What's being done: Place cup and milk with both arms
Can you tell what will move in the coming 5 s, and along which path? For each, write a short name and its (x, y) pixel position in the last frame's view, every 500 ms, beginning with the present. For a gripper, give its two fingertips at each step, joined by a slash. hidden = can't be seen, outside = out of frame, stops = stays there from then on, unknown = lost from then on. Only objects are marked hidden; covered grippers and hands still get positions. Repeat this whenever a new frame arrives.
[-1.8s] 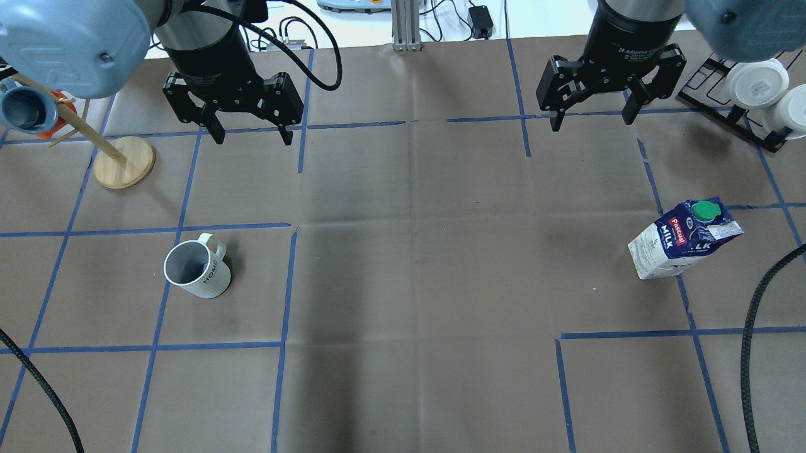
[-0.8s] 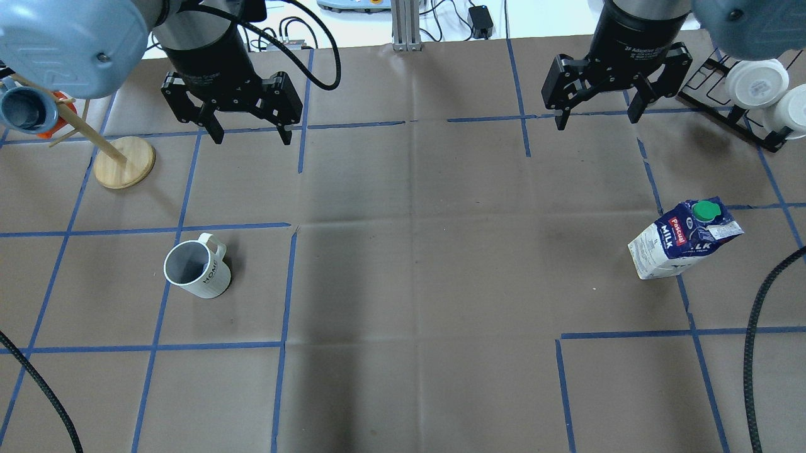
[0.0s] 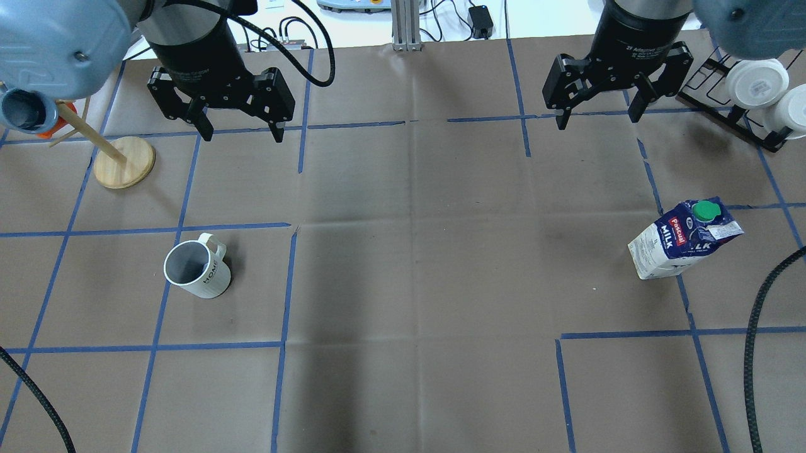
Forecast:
white mug: (198, 267) (198, 267) (198, 267) (198, 267) (198, 267) (198, 267) (198, 267) (198, 267) (199, 265) (202, 236) (247, 189)
robot's left gripper: (214, 136)/(278, 137) (203, 127)/(269, 128) (166, 144)/(232, 150) (125, 198)/(187, 202) (110, 239)/(165, 239) (123, 253)/(173, 254) (142, 259)/(189, 258) (149, 261)/(193, 259) (167, 266)/(184, 265) (174, 246)/(176, 246) (229, 170)/(231, 170)
robot's right gripper: (564, 123)/(630, 117) (563, 123)/(630, 117) (564, 123)/(630, 117) (564, 124)/(630, 118) (564, 125)/(630, 119) (563, 126)/(630, 120) (563, 128)/(630, 121) (563, 140)/(629, 134) stops

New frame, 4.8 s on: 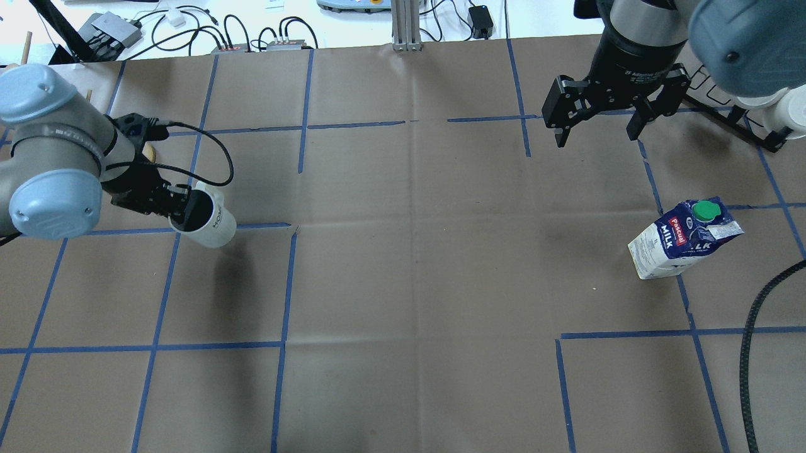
white mug: (204, 216) (306, 151) (377, 120) (384, 131) stops
robot's left gripper: (191, 200)/(193, 200) (289, 140)/(290, 140) (354, 118)/(356, 118) (363, 130)/(365, 130) (362, 135)/(364, 135) (349, 137)/(371, 135) (331, 117)/(376, 114) (317, 74)/(368, 70) (279, 61)/(340, 58) (199, 114)/(268, 115) (189, 165)/(256, 163)
robot's right gripper: (563, 141)/(628, 135) (563, 140)/(628, 135) (561, 139)/(627, 133) (561, 134)/(627, 128) (569, 131)/(635, 126) (606, 125)/(672, 118) (694, 121)/(760, 112) (701, 145)/(763, 136) (695, 177)/(753, 170) (682, 206)/(738, 200) (673, 221)/(727, 216)

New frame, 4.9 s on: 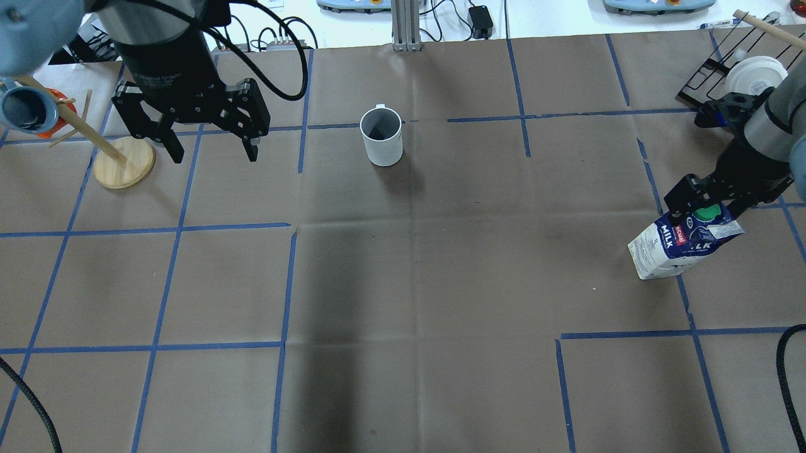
blue and white milk carton: (681, 239) (681, 238) (683, 232) (702, 197) (688, 166) (652, 142) (545, 96) (471, 86) (447, 94) (433, 111) (429, 122)
robot's left gripper: (186, 162)/(253, 160) (203, 171)/(269, 166) (207, 173)/(273, 168) (204, 180)/(270, 175) stops
robot's right gripper: (673, 220)/(728, 215) (676, 226)/(720, 223) (686, 220)/(718, 217) (714, 181)/(751, 178) (692, 143)/(728, 139) (588, 91)/(623, 87) (502, 62)/(534, 59) (446, 64)/(475, 64) (432, 72)/(460, 72) (420, 89)/(447, 90) (410, 89)/(450, 91)

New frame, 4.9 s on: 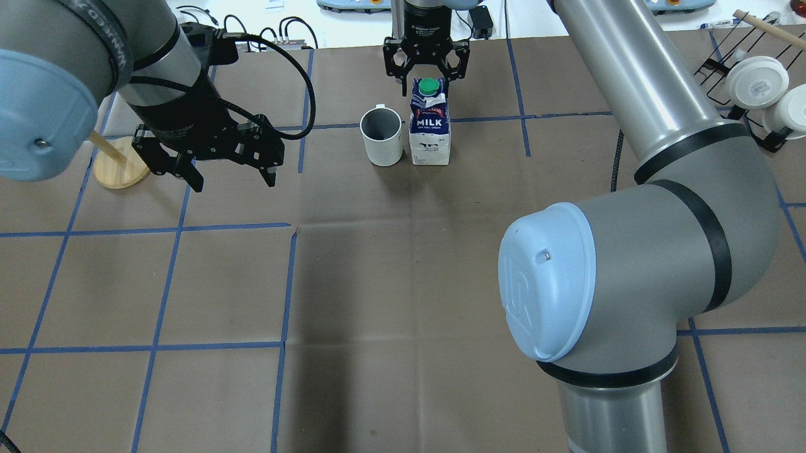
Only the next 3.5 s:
robot's right gripper: (413, 92)/(445, 94) (418, 62)/(468, 65) (473, 52)/(530, 51) (516, 59)/(571, 57) (537, 107)/(586, 105) (556, 144)/(623, 145) (564, 176)/(633, 178) (567, 174)/(638, 179)

